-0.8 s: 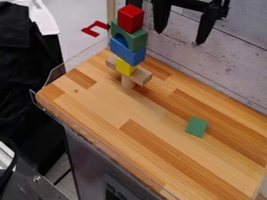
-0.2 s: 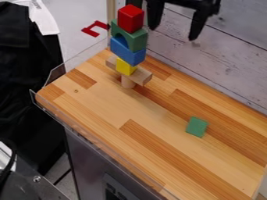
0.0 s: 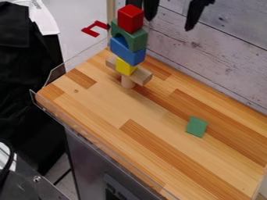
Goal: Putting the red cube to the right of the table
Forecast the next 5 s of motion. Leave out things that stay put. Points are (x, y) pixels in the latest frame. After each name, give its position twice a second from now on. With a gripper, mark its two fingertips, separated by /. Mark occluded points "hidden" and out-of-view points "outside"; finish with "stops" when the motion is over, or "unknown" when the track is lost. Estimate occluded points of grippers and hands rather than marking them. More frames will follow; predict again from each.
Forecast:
red cube: (131, 19) (131, 19) (131, 19) (131, 19) (131, 18) (130, 17) (133, 5) (162, 26) (166, 64) (161, 101) (158, 131)
black robot gripper: (149, 21)/(187, 31) (126, 3)/(162, 10) (115, 3)/(149, 10) (111, 18)/(144, 26) (113, 27)/(142, 32) (115, 29)/(139, 34) (117, 14)/(143, 19) (144, 38)/(171, 45) (148, 78)/(176, 86) (144, 115)/(170, 123) (142, 143)/(167, 151)

